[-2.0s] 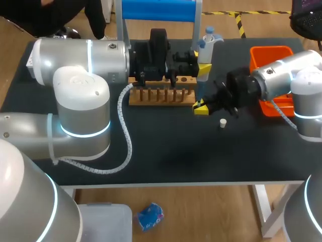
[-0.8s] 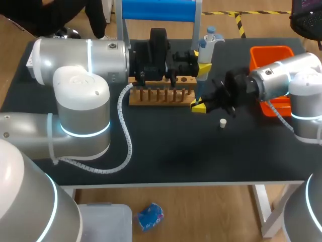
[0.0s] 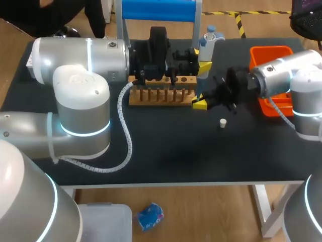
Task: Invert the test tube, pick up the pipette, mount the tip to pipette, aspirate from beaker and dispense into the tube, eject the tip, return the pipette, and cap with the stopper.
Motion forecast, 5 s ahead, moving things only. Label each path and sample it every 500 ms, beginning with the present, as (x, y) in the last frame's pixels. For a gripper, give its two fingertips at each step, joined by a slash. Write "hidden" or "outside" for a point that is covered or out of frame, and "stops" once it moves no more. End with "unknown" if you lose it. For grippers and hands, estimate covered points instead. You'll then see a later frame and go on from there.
white and blue pipette: (205, 59) (206, 57) (204, 59) (195, 56) (179, 53) (165, 49) (128, 43) (110, 42) (97, 41) (85, 41) (82, 40)
translucent blue pipette tip: (197, 103) (197, 101) (194, 103) (185, 102) (170, 99) (157, 93) (125, 88) (111, 87) (102, 85) (94, 84) (92, 83)
robot's left gripper: (209, 58)/(211, 64) (209, 57)/(211, 63) (209, 59)/(211, 65) (194, 50)/(197, 56) (184, 53)/(186, 59) (168, 46)/(171, 52) (125, 38)/(129, 44) (115, 42)/(119, 47) (106, 38)/(109, 44) (89, 38)/(91, 43) (87, 37)/(88, 42)
robot's right gripper: (191, 106)/(190, 104) (190, 104)/(190, 103) (195, 112)/(188, 100) (201, 121)/(190, 101) (201, 121)/(190, 101) (191, 117)/(182, 96) (162, 117)/(158, 95) (157, 119)/(155, 96) (148, 119)/(150, 97) (129, 121)/(135, 100) (116, 124)/(124, 104)

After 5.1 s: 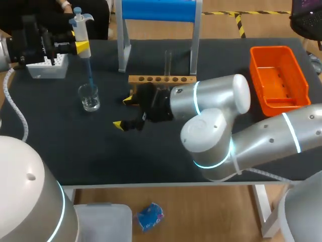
white and blue pipette: (82, 40) (82, 41) (81, 42) (79, 44) (79, 47) (79, 50) (79, 52) (79, 53) (79, 57) (78, 60) (79, 62)
translucent blue pipette tip: (92, 83) (91, 84) (90, 85) (90, 86) (89, 88) (88, 90) (88, 91) (88, 91) (87, 94) (87, 96) (88, 97)
robot's left gripper: (87, 37)/(88, 42) (87, 37)/(88, 42) (85, 39)/(87, 44) (84, 41)/(86, 46) (83, 42)/(84, 47) (83, 45)/(85, 50) (84, 48)/(85, 52) (84, 48)/(85, 52) (82, 54)/(84, 58) (82, 56)/(84, 61) (83, 58)/(85, 62)
robot's right gripper: (113, 124)/(122, 104) (110, 124)/(119, 104) (110, 122)/(119, 103) (108, 120)/(118, 103) stops

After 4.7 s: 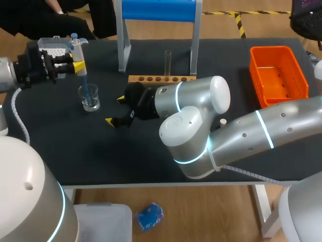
robot's right gripper: (106, 121)/(116, 103) (106, 121)/(116, 103) (106, 121)/(116, 103) (105, 119)/(115, 100) (106, 107)/(116, 88) (112, 90)/(119, 69) (119, 71)/(122, 50) (116, 65)/(114, 45) (116, 61)/(112, 43) (103, 48)/(98, 30) (101, 47)/(96, 29)

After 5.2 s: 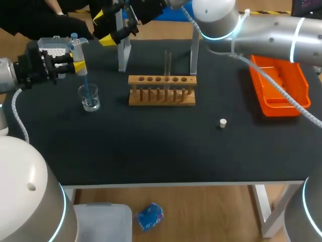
robot's right gripper: (99, 44)/(93, 25) (83, 36)/(81, 30) (75, 32)/(75, 31) (67, 33)/(67, 33) (67, 34)/(66, 34) (67, 33)/(67, 33) (66, 33)/(66, 33) (65, 34)/(65, 34) (66, 35)/(66, 35) (66, 38)/(66, 38) (67, 40)/(67, 40)

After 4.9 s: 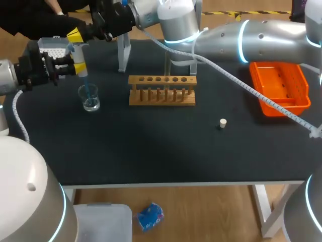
robot's right gripper: (67, 40)/(67, 40) (68, 41)/(68, 41) (66, 38)/(66, 38) (64, 30)/(64, 30) (74, 28)/(74, 28) (107, 44)/(101, 33) (117, 51)/(109, 33) (116, 51)/(109, 33) (132, 46)/(125, 29) (150, 49)/(143, 29) (149, 49)/(143, 30)

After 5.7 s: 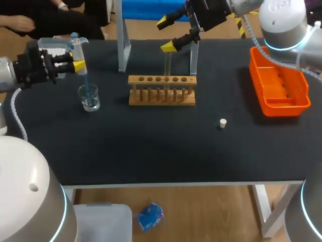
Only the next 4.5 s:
robot's right gripper: (160, 49)/(155, 30) (162, 49)/(158, 30) (178, 59)/(176, 39) (184, 64)/(183, 46) (183, 67)/(182, 49) (180, 67)/(178, 51) (178, 70)/(176, 55) stops

